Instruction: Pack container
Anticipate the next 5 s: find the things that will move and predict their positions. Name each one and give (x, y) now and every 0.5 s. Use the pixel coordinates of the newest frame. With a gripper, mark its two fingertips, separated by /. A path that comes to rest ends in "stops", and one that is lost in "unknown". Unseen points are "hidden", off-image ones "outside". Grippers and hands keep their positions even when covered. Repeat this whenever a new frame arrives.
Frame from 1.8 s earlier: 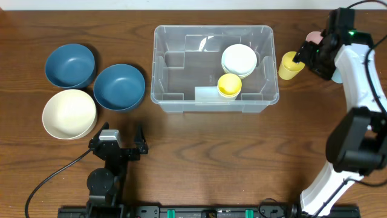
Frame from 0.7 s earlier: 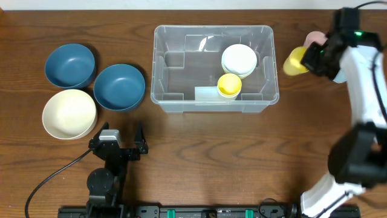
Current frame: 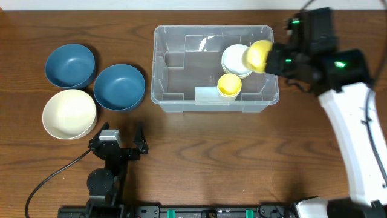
yellow cup: (259, 56) (232, 76) (230, 82) stops
light blue cup: hidden (345, 68) (345, 68) (345, 68) (345, 68) (343, 68) (343, 68) (343, 68) (344, 67) (345, 65) (305, 45)
robot's right gripper: (269, 61)/(270, 61) (242, 79)/(243, 79) (236, 73)/(257, 77) (311, 49)/(332, 62) (342, 68)/(359, 84) (342, 74)/(358, 89) (337, 68)/(353, 82) (348, 70)/(361, 83) (349, 79)/(356, 85) (350, 82)/(350, 82) (330, 38)/(330, 38)

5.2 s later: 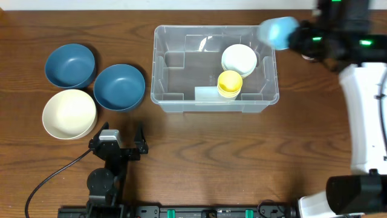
light blue cup: (278, 33) (258, 53) (238, 72) (229, 82) stops
pink cup: (314, 45) (314, 45) (314, 45) (314, 45) (314, 45) (314, 47) (314, 49) (314, 51) (287, 48) (260, 45) (247, 59)
robot's right gripper: (284, 39)/(284, 39) (245, 62)/(245, 62) (246, 73)/(248, 74) (237, 71)/(254, 73) (296, 41)/(315, 50) (310, 46)/(327, 57) (318, 45)/(334, 55) (319, 60)/(320, 61) (325, 53)/(325, 53) (265, 51)/(265, 51) (243, 65)/(243, 65)

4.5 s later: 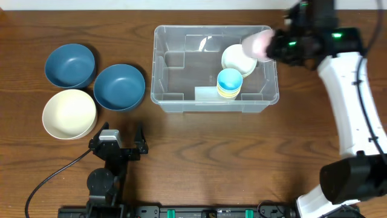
pink cup: (260, 45) (247, 59) (235, 73) (230, 79) stops
robot's left gripper: (109, 122)/(140, 123) (109, 122)/(140, 123) (109, 122)/(140, 123) (109, 122)/(140, 123) (109, 122)/(140, 123) (109, 122)/(140, 123) (103, 119)/(137, 120) (85, 96)/(123, 92) (102, 107)/(128, 90) (114, 106)/(129, 81) (117, 111)/(125, 84)
robot's right gripper: (265, 51)/(265, 51) (243, 65)/(243, 65) (233, 76)/(251, 78) (229, 64)/(254, 68) (303, 52)/(331, 68) (317, 54)/(345, 72) stops

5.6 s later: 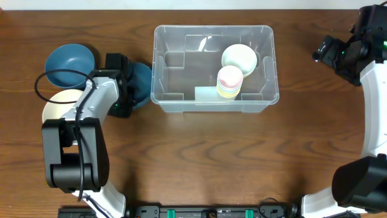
dark blue bowl: (129, 85) (124, 64) (118, 42) (159, 48) (191, 55) (192, 66) (193, 72) stops
cream bowl: (70, 114) (70, 114) (70, 114) (70, 114) (70, 114) (70, 114) (70, 114) (70, 114) (70, 114) (74, 117) (84, 124)
robot's left gripper: (126, 107)/(126, 107) (119, 94)/(120, 94) (109, 60)/(109, 59) (159, 57)/(160, 57) (171, 61)/(171, 61) (166, 61)/(178, 57) (157, 54)/(173, 48) (66, 94)/(82, 78) (72, 102)/(88, 91) (87, 107)/(89, 107) (104, 109)/(104, 108)

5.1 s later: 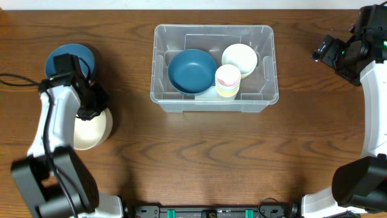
cream bowl: (86, 125) (118, 101) (150, 76) (177, 58) (189, 67) (193, 71) stops
dark blue bowl: (70, 67) (70, 67) (70, 67) (70, 67) (70, 67) (70, 67) (70, 67) (67, 66) (64, 79) (90, 74) (132, 57)
robot's left gripper: (106, 103)/(106, 103) (120, 62)/(121, 62) (191, 54)/(191, 54) (205, 63)/(207, 63) (188, 54)/(204, 57) (85, 40)/(104, 34) (85, 59)/(102, 54) (80, 69)/(95, 64) (89, 73)/(89, 73) (93, 54)/(93, 54) (151, 38)/(152, 38)

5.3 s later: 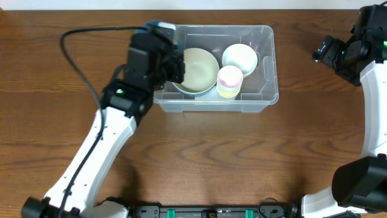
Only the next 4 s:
dark blue bowl: (157, 47) (173, 58) (187, 64) (193, 69) stops
robot's left gripper: (183, 53)/(184, 53) (204, 58)/(205, 58) (209, 65)/(217, 68) (193, 57)/(204, 60) (90, 44)/(129, 41) (66, 67)/(109, 62) (59, 103)/(104, 98) (66, 120)/(109, 118) (92, 114)/(128, 113)

